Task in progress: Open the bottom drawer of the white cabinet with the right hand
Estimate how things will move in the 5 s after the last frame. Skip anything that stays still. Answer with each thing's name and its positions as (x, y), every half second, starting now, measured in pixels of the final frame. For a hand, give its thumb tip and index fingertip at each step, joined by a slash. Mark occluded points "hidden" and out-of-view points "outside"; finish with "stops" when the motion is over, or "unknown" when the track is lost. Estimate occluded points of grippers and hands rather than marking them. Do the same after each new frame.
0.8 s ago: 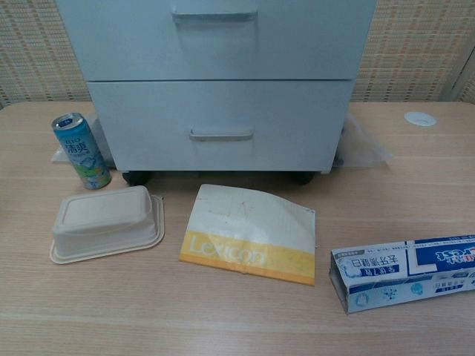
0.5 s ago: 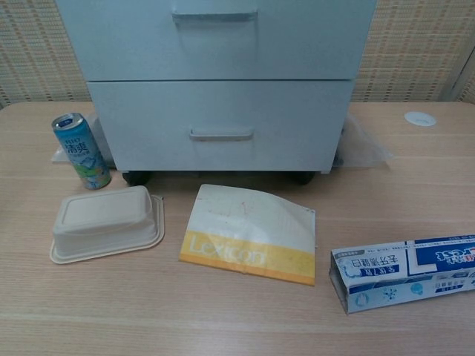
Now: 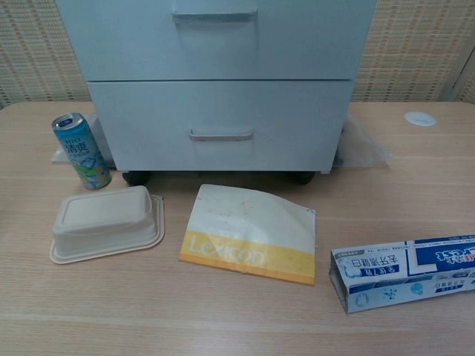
white drawer with handle: (222, 125) (222, 125) (222, 125) (222, 125) (222, 125) (222, 125) (222, 125) (222, 125) (221, 130) (220, 140) (219, 156)
right robot hand: outside outside (391, 172)/(333, 121) (323, 162)/(269, 125) (283, 159)/(233, 128) (274, 156)/(226, 124) (269, 157)/(224, 126) (269, 163)/(223, 132) (275, 170)/(228, 139) (293, 188)/(239, 157) (314, 217)/(245, 185)

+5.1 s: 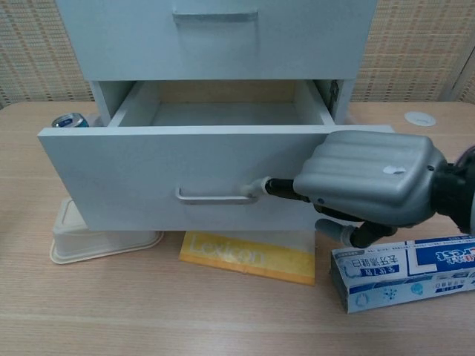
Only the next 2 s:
white drawer with handle: (218, 159) (217, 169) stops
right robot hand: (317, 224)/(244, 192) (330, 253)/(243, 220) (327, 245)/(242, 216) (397, 92)/(345, 62) outside

